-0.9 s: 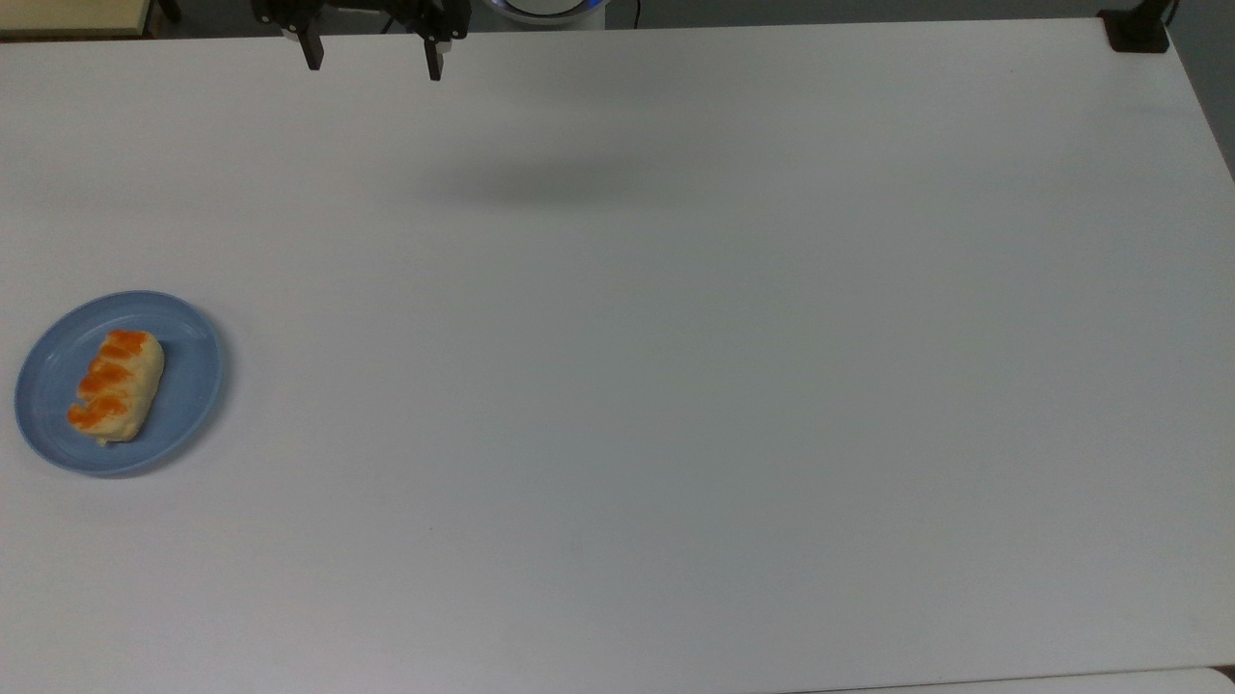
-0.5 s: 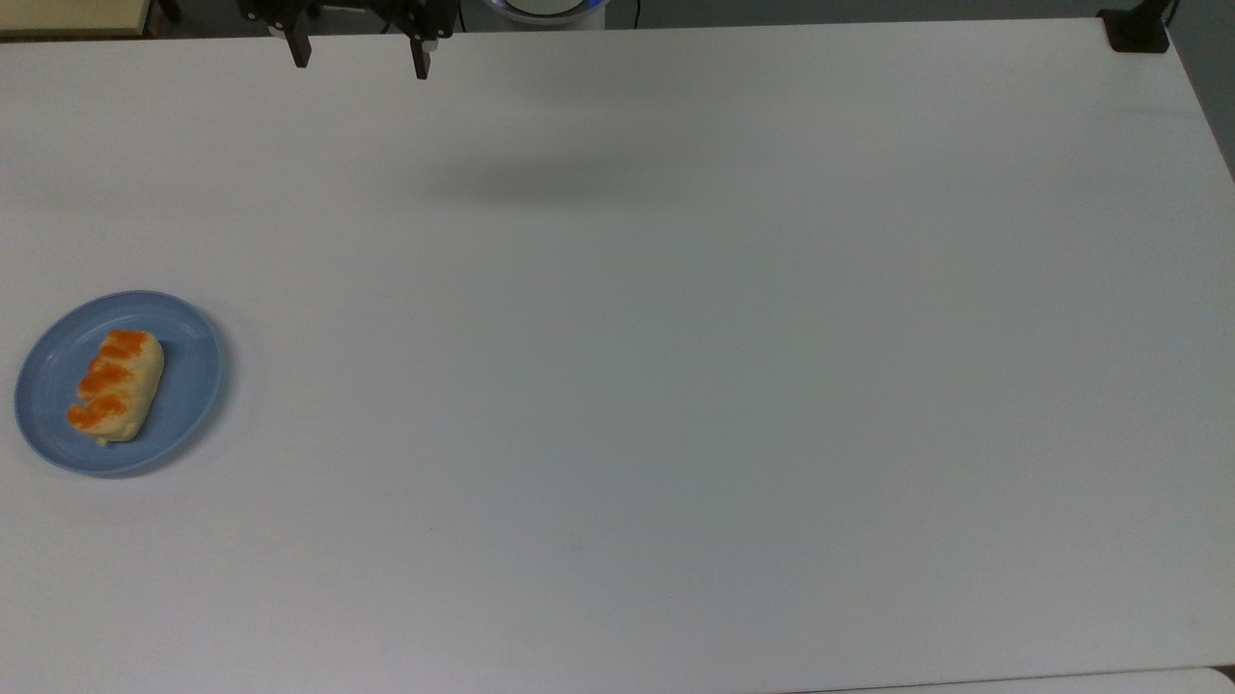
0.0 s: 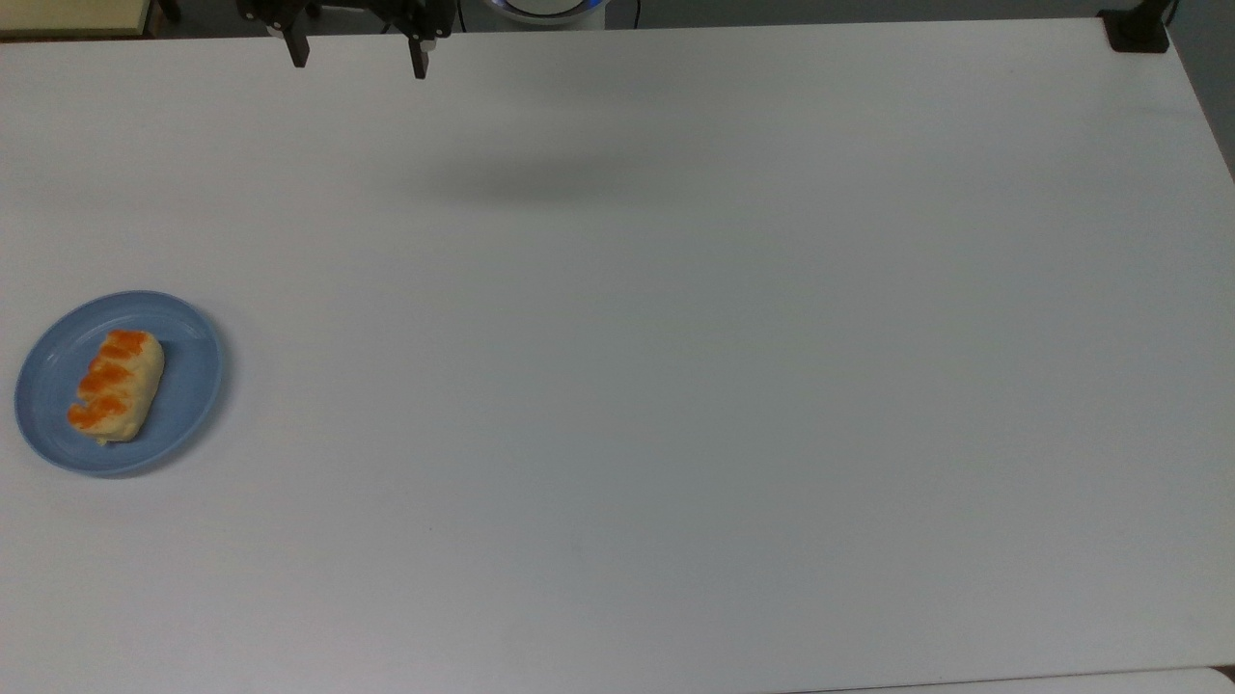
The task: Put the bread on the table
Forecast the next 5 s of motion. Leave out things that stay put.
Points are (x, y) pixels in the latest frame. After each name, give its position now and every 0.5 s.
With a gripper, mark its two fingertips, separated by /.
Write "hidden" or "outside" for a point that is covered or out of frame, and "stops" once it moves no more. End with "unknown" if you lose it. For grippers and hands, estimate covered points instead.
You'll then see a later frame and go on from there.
golden bread roll: (118, 386) (118, 386) (118, 386) (118, 386) (118, 386) (109, 387) (158, 384) (358, 360) (474, 359) (485, 368) (490, 372)
gripper: (305, 61)/(414, 72) (178, 72)/(291, 88) (55, 211)/(157, 239) (65, 288)/(145, 327) (96, 324)/(162, 364) (116, 349)/(140, 364) (129, 355)/(155, 368) (342, 317)/(374, 322) (453, 328)/(484, 329) (445, 338)/(492, 342) (413, 314)/(501, 325)

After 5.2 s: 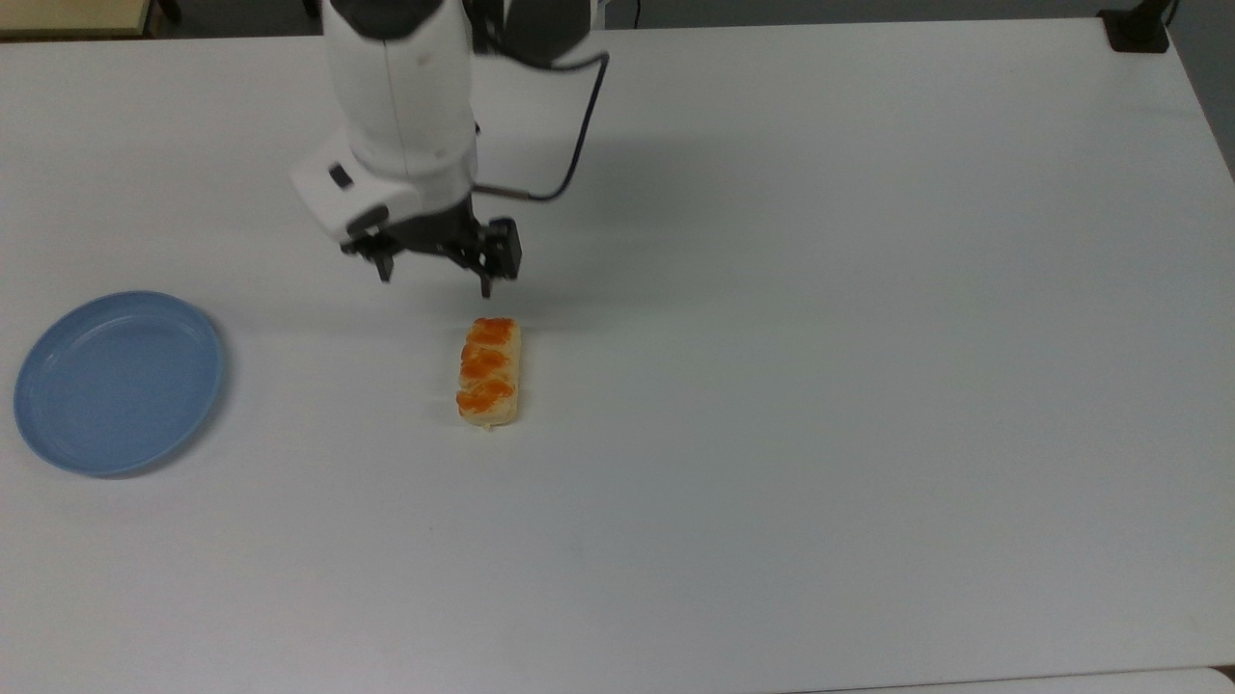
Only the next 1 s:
gripper: (390, 273)/(482, 288) (304, 104)/(405, 134) (298, 44)/(410, 61)

